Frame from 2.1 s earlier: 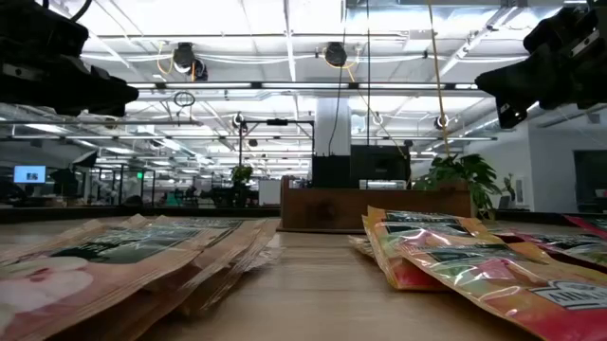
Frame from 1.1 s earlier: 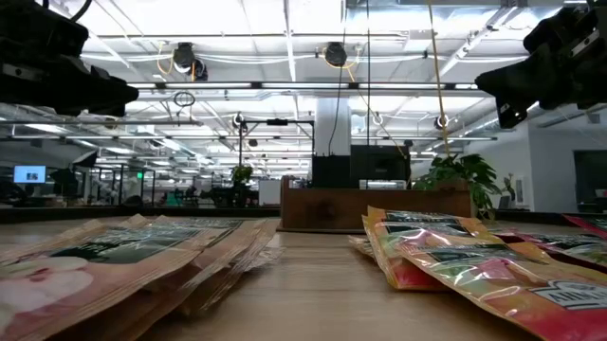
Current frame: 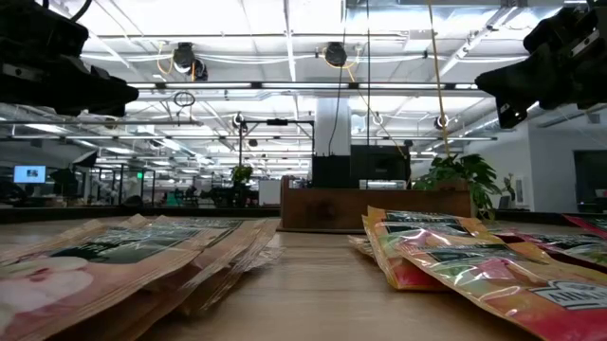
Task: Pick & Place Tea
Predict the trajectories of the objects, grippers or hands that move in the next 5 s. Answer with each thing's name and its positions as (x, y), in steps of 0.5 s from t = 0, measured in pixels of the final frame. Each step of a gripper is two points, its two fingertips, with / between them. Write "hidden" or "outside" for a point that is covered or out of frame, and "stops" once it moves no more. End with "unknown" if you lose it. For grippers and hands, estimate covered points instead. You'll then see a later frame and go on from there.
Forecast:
robot's left gripper: (139, 95)/(135, 94) (139, 95)/(135, 94) (139, 95)/(135, 94) (139, 95)/(135, 94) (136, 53)/(132, 51) (155, 53)/(152, 49) (237, 43)/(236, 43) (365, 23)/(366, 22) outside outside (564, 59)/(568, 56)
robot's right gripper: (477, 106)/(477, 106) (477, 106)/(477, 106) (477, 106)/(477, 106) (476, 106)/(476, 106) (476, 99)/(476, 99) (475, 93)/(475, 93) (470, 97)/(470, 97) (488, 84)/(488, 84) (596, 41)/(596, 41) outside outside

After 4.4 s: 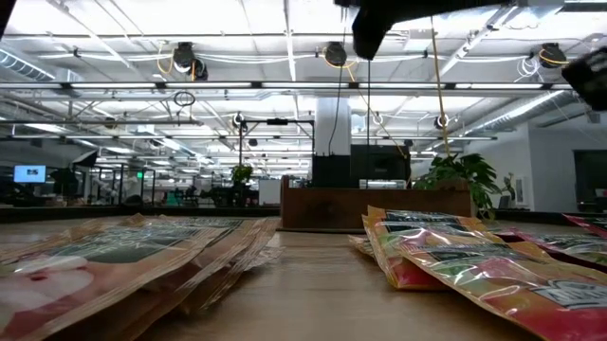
orange mango tea packet: (432, 246) (432, 246) (432, 246) (432, 246) (432, 246) (432, 246) (437, 251) (443, 254) stops
robot's left gripper: outside (551, 11)/(553, 10) outside outside outside outside outside outside (601, 224)/(602, 224) outside outside
robot's right gripper: outside outside outside outside outside outside outside outside (599, 261)/(599, 261) (600, 155)/(600, 155) outside

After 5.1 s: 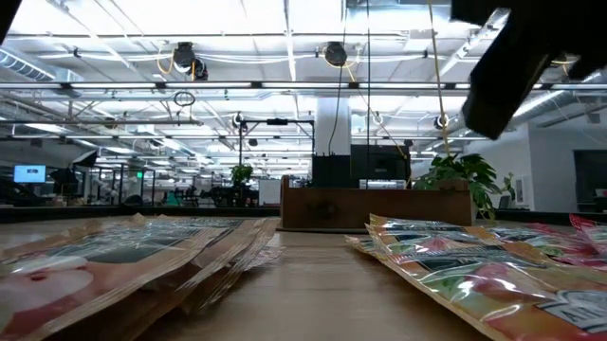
red strawberry tea packet: (561, 243) (561, 243) (563, 242) (564, 238) (565, 236) (556, 236) (521, 236) (496, 235) (488, 235) (485, 236) (481, 233)
robot's left gripper: outside outside outside outside outside (546, 185)/(567, 182) (504, 212)/(561, 195) (442, 232)/(492, 219) (400, 200)/(444, 182) (399, 223)/(444, 211) (424, 236)/(469, 224)

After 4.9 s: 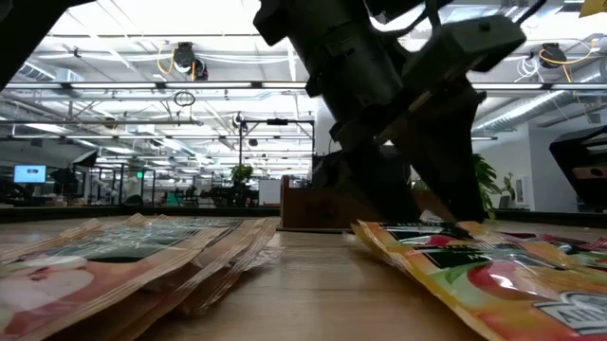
red strawberry tea packet: (482, 237) (480, 216) (469, 144) (488, 89) (496, 95) (487, 135) (492, 141) (510, 115) (535, 73) (559, 31) (561, 15)
robot's left gripper: (423, 238)/(472, 225) (458, 207)/(460, 207) (455, 93)/(456, 93) (468, 53)/(468, 52) (476, 47)/(476, 47) (480, 91)/(480, 91) (478, 95)/(479, 94) (444, 64)/(469, 36) outside outside outside
robot's right gripper: outside outside outside outside/(568, 149) (526, 68)/(486, 100) (503, 69)/(470, 97) (483, 93)/(483, 93) (483, 94)/(483, 94) (554, 4)/(554, 4) outside outside

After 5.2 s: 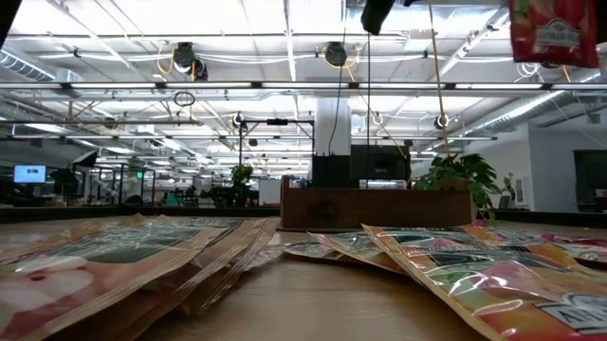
red strawberry tea packet: (555, 15) (558, 40) (541, 55) (525, 71) (492, 93) (455, 117) (418, 141) (422, 170) (422, 184) (421, 190) (421, 191)
robot's left gripper: outside (524, 14)/(525, 14) (512, 27)/(512, 26) (506, 34)/(506, 34) outside outside (374, 75)/(375, 73) (373, 82)/(374, 81) (377, 89)/(380, 86) (376, 91)/(377, 90) (363, 111)/(365, 109)
robot's right gripper: outside outside outside/(523, 31) (507, 46)/(496, 53) (499, 80)/(499, 80) (426, 75)/(426, 75) (404, 135)/(404, 135) (412, 166)/(412, 166) (408, 176)/(408, 176) (406, 178)/(405, 179) (392, 122)/(390, 124)

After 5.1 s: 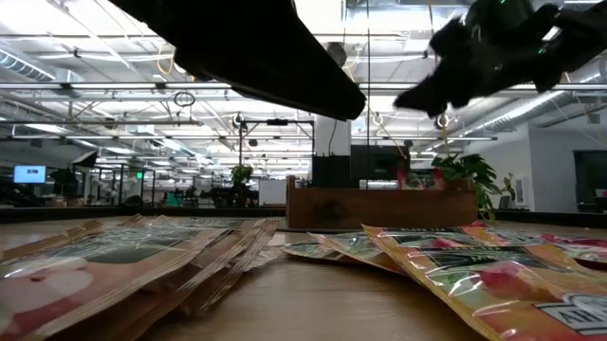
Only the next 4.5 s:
orange mango tea packet: (510, 287) (510, 287) (510, 287) (506, 285) (483, 277) (467, 271) (462, 267) stops
orange mango tea packet: (450, 255) (450, 255) (450, 255) (441, 253) (400, 247) (376, 242) (380, 241) (384, 241) (387, 242) (389, 242)
robot's left gripper: (366, 115)/(368, 113) (387, 113)/(393, 104) (370, 138)/(377, 128) (361, 147)/(368, 137) (370, 143)/(378, 133) (355, 183)/(361, 177) (366, 172)/(372, 165) (331, 209)/(348, 196) (317, 245)/(348, 225) (347, 224)/(364, 211)
robot's right gripper: (397, 93)/(392, 98) (516, 57)/(513, 58) (511, 142)/(511, 142) outside outside outside outside outside outside outside

